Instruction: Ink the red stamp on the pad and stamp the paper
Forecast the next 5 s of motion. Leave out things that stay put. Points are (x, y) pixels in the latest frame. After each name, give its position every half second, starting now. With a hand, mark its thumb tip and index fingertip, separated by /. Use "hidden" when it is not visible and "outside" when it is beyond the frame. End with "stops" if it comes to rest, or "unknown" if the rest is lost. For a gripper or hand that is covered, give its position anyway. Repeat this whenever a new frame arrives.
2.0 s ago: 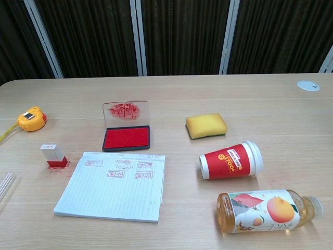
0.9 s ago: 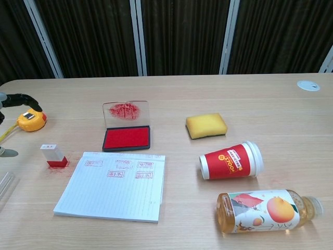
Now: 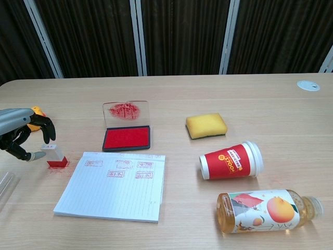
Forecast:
white and red stamp: (54, 156) (54, 156) (54, 156) (52, 154) (84, 124) (109, 118) (120, 128) (121, 131) (121, 133) (120, 133) (120, 130)
five-fingered robot hand: (45, 154)/(54, 140) (50, 155)/(57, 143) (54, 153)/(57, 146) (54, 150)/(55, 144) (85, 119)/(87, 113) (112, 114)/(113, 108) (123, 124)/(124, 119) (124, 128)/(125, 123) (125, 131)/(126, 124) (125, 133)/(126, 126) (125, 128)/(125, 121)

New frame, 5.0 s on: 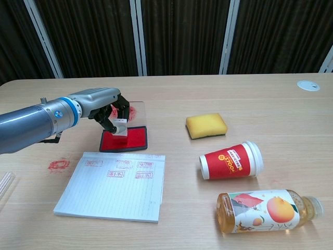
white and red stamp: (120, 130) (108, 130) (83, 148) (86, 160) (89, 164) (89, 166) (88, 167) (88, 167) (87, 167) (80, 149) (60, 140)
five-fingered robot hand: (125, 128)/(125, 121) (112, 127)/(113, 120) (87, 147)/(88, 139) (90, 159)/(92, 151) (93, 163)/(95, 154) (93, 166)/(95, 157) (92, 168)/(94, 159) (91, 169)/(94, 160) (90, 169)/(93, 160) (84, 150)/(85, 141) (64, 141)/(65, 132)

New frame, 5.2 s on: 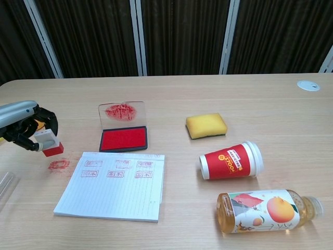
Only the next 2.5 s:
white and red stamp: (49, 143) (50, 153) (54, 157) (55, 158) stops
five-fingered robot hand: (53, 143)/(54, 135) (53, 153)/(55, 146) (54, 157)/(59, 148) outside outside outside

